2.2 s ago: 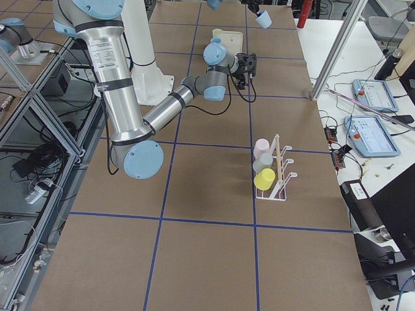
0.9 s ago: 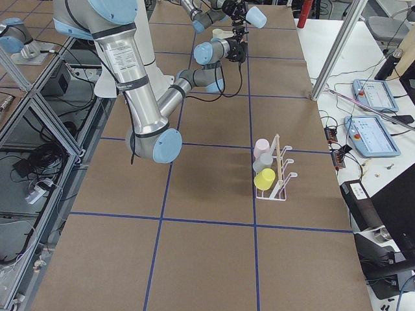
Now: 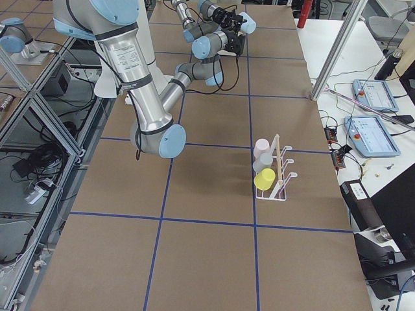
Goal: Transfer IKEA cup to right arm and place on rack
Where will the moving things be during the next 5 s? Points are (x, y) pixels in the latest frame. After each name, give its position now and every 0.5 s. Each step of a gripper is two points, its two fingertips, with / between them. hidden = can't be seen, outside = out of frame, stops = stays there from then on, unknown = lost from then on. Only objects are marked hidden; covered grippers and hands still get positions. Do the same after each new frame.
pale blue cup: (246, 23) (244, 26) (242, 28) (241, 30) (240, 31) (241, 31) (247, 33) (263, 41) (278, 60) (289, 94) (297, 121)
robot's left gripper: (241, 28)/(241, 27) (237, 31)/(237, 30) (235, 33)/(235, 32) (233, 34)/(234, 33) (232, 34)/(233, 34) (229, 38)/(234, 29) (226, 40)/(235, 22) (227, 38)/(235, 20) (230, 41)/(234, 24) (234, 48)/(236, 34) (238, 44)/(238, 34)
robot's right gripper: (246, 21)/(242, 40) (246, 21)/(242, 40) (246, 21)/(242, 40) (245, 21)/(242, 40) (246, 22)/(242, 39) (247, 26)/(244, 39) (251, 26)/(248, 39) (269, 28)/(266, 43) (288, 52)/(286, 67) (299, 90)/(299, 103) (305, 112)/(307, 124)

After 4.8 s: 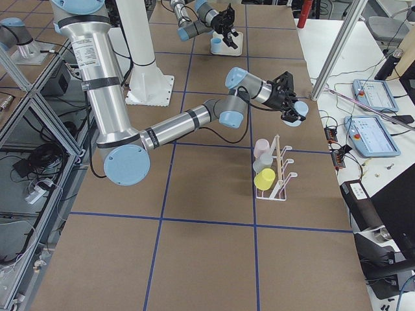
pale blue cup: (296, 114) (299, 132) (303, 150) (303, 159) (301, 165) (299, 171) (295, 177) (290, 178) stops
robot's left gripper: (237, 47)/(238, 36) (241, 40)/(241, 31) (241, 33)/(240, 28) (240, 31)/(239, 27) (240, 30)/(238, 26) (240, 30)/(238, 25) (239, 29)/(238, 25) (240, 28)/(238, 24) (244, 20)/(242, 17) (247, 10)/(244, 13) (243, 5)/(238, 12)
robot's right gripper: (303, 106)/(304, 118) (305, 122)/(308, 134) (310, 145)/(314, 157) (311, 154)/(315, 166) (306, 158)/(311, 170) (303, 165)/(307, 178) (302, 168)/(305, 181) (297, 165)/(302, 183) (297, 155)/(304, 174) (297, 126)/(305, 146) (282, 93)/(287, 113)

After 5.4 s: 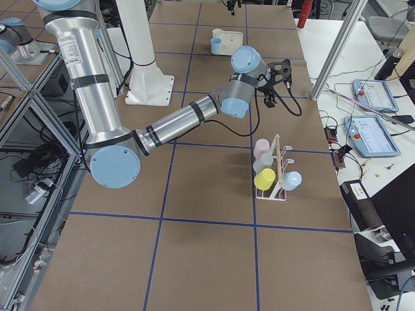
cream cup: (217, 35) (217, 35) (217, 35) (217, 35) (217, 35) (217, 35) (223, 25) (238, 15) (255, 10) (258, 16) (258, 23)
robot's left gripper: (239, 9)/(233, 16) (234, 14)/(228, 20) (228, 22)/(221, 28) (225, 27)/(219, 32) (223, 29)/(218, 33) (221, 31)/(219, 32) (225, 21)/(225, 21) (242, 8)/(242, 8) (254, 4)/(255, 4) (258, 14)/(258, 14) (254, 22)/(254, 22)
robot's right gripper: (270, 78)/(271, 99) (263, 70)/(262, 90) (262, 68)/(262, 89) (262, 67)/(261, 88) (262, 67)/(261, 87) (262, 67)/(261, 87) (262, 66)/(262, 86) (262, 65)/(262, 85) (264, 59)/(262, 79) (264, 47)/(260, 67) (259, 40)/(255, 60)

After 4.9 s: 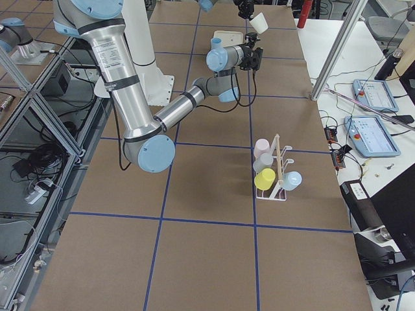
cream cup: (259, 23) (256, 23) (252, 23) (250, 23) (248, 27) (246, 30) (244, 33) (243, 34) (241, 34) (245, 35) (252, 35)
robot's left gripper: (254, 22)/(255, 22) (252, 23)/(252, 23) (248, 24)/(248, 24) (243, 27)/(243, 27) (240, 31)/(240, 30) (240, 34)/(240, 34) (236, 37)/(236, 37) (233, 38)/(233, 38) (233, 38)/(233, 38) (228, 42)/(235, 30) (226, 41)/(235, 24)
robot's right gripper: (259, 40)/(255, 60) (255, 37)/(252, 56) (249, 28)/(245, 47) (248, 24)/(244, 42) (248, 24)/(244, 43) (247, 24)/(244, 42) (248, 25)/(244, 43) (248, 26)/(244, 43) (248, 27)/(245, 42) (249, 28)/(246, 41) (257, 27)/(254, 41)

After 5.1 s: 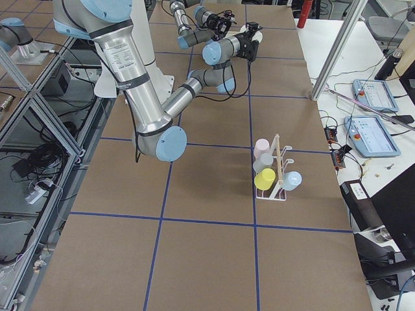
cream cup: (254, 35) (267, 53) (276, 74) (283, 98) (289, 122) (298, 139) (303, 147) (302, 149) (299, 152) (296, 156) (294, 158)
robot's left gripper: (227, 40)/(236, 23) (227, 36)/(234, 18) (231, 36)/(235, 20) (234, 32)/(236, 20) (233, 26)/(234, 19) (234, 21)/(234, 16) stops
robot's right gripper: (260, 28)/(257, 42) (274, 43)/(272, 58) (290, 69)/(290, 84) (299, 99)/(300, 112) (301, 125)/(304, 136) (309, 138)/(312, 149) (316, 142)/(320, 153) (312, 142)/(316, 153) (307, 146)/(311, 157) (304, 150)/(307, 161) (300, 152)/(304, 163)

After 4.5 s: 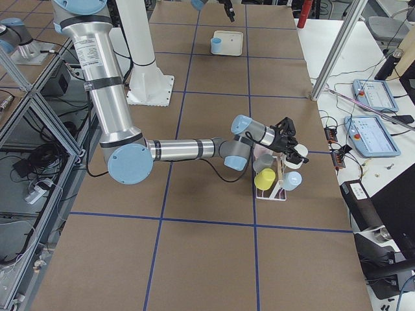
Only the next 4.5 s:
cream cup: (296, 156) (293, 158) (290, 161) (287, 166) stops
robot's left gripper: (234, 21)/(234, 16) (234, 21)/(234, 16) (233, 21)/(234, 15) (233, 20)/(234, 15) (236, 16)/(236, 12) (235, 15)/(235, 16) (230, 24)/(227, 28) (225, 29)/(221, 34) (222, 33)/(218, 39) (220, 36)/(216, 41)
robot's right gripper: (303, 150)/(307, 161) (300, 152)/(304, 163) (297, 151)/(302, 165) (295, 147)/(301, 162) (298, 132)/(305, 149) (293, 97)/(298, 116) (287, 65)/(287, 86) (278, 47)/(276, 69) (274, 45)/(272, 66) (274, 44)/(272, 65)

